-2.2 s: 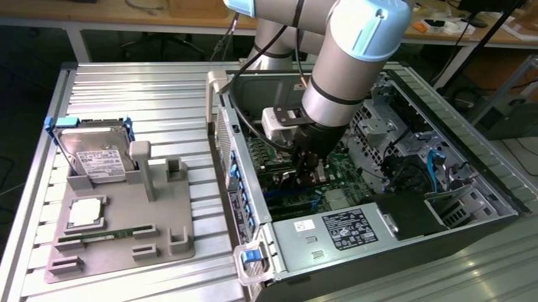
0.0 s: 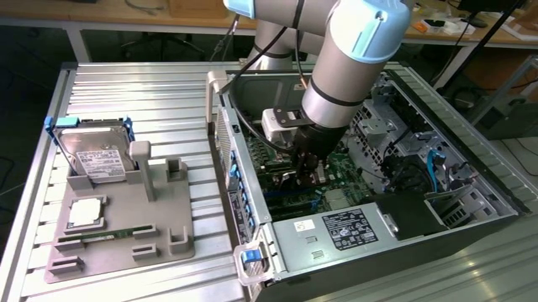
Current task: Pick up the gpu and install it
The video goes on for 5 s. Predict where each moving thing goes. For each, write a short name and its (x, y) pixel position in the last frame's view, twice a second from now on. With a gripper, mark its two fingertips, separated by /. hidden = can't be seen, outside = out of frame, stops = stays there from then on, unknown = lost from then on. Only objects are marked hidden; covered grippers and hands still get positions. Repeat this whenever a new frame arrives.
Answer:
gripper: (291, 178)/(294, 185) (290, 179)/(293, 187) (290, 180)/(293, 188) (290, 180)/(293, 188) (290, 180)/(293, 188) (290, 180)/(293, 188) (290, 180)/(293, 188) (289, 182)/(292, 190) (289, 182)/(292, 190) (290, 179)/(293, 187) (291, 167)/(298, 186)

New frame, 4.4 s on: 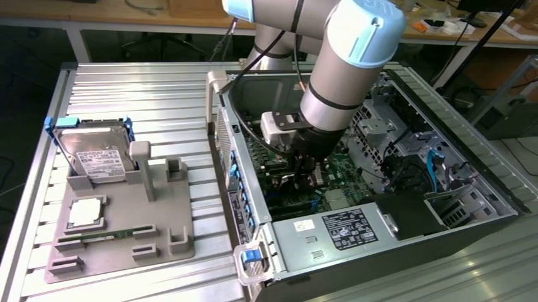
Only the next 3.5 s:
gripper: (289, 181)/(292, 189) (291, 170)/(297, 186) (292, 159)/(302, 183) (293, 162)/(300, 181) (294, 167)/(298, 177) (296, 172)/(296, 172) stops

